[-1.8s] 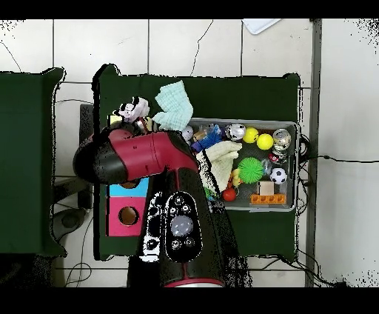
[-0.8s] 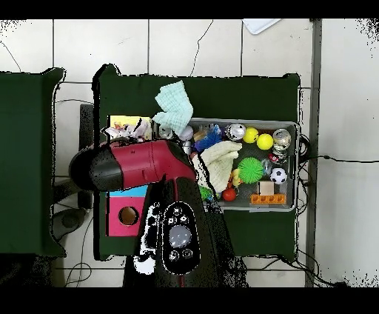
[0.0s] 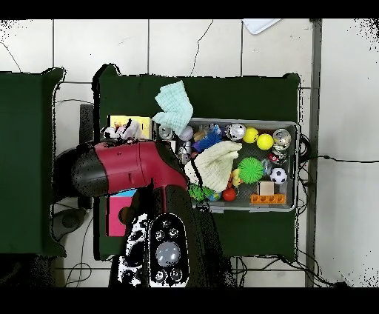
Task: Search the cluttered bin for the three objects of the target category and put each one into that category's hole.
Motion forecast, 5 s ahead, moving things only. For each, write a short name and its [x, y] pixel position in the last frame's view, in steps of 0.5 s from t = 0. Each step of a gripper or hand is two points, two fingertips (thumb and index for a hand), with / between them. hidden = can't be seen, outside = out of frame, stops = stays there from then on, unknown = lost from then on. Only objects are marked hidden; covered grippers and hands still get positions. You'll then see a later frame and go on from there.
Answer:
gripper: [126, 143]/[126, 143] [120, 145]/[120, 145] [123, 148]/[123, 148] [125, 148]/[125, 148] [126, 150]/[126, 150] [125, 147]/[125, 147] [120, 141]/[120, 141] [121, 138]/[121, 138] [122, 134]/[122, 134] stops

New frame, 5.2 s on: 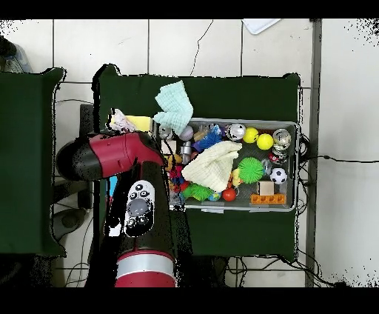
pale pink patterned cloth: [123, 126] [126, 126] [129, 133] stops
red plastic cup: hidden hidden [0, 207] [0, 207] [0, 207] [0, 207] [0, 207] [0, 211] [0, 223] [1, 228] [2, 236]
human hand: outside outside [2, 223]/[7, 213] outside outside outside [1, 178]/[5, 175] [5, 188]/[13, 185] outside outside outside
gripper: [123, 133]/[123, 133] [132, 132]/[132, 132] [140, 135]/[140, 135] [139, 133]/[139, 133] [138, 133]/[139, 132] [133, 133]/[140, 130] [133, 134]/[140, 131] [133, 137]/[140, 135] [132, 139]/[139, 136] [134, 138]/[143, 135] [134, 139]/[145, 136]

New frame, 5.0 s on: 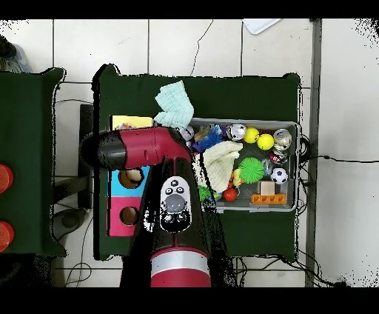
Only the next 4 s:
red plastic cup: [2, 236] [2, 236] [2, 236] [2, 236] [2, 236] [4, 220] [5, 219] [8, 229] [8, 230]
gripper: [134, 139]/[145, 136] [138, 142]/[150, 139] [137, 137]/[148, 136] [139, 135]/[139, 135] [132, 137]/[145, 135] [132, 137]/[145, 136] [129, 137]/[143, 135] [124, 139]/[138, 137] [127, 135]/[127, 135]

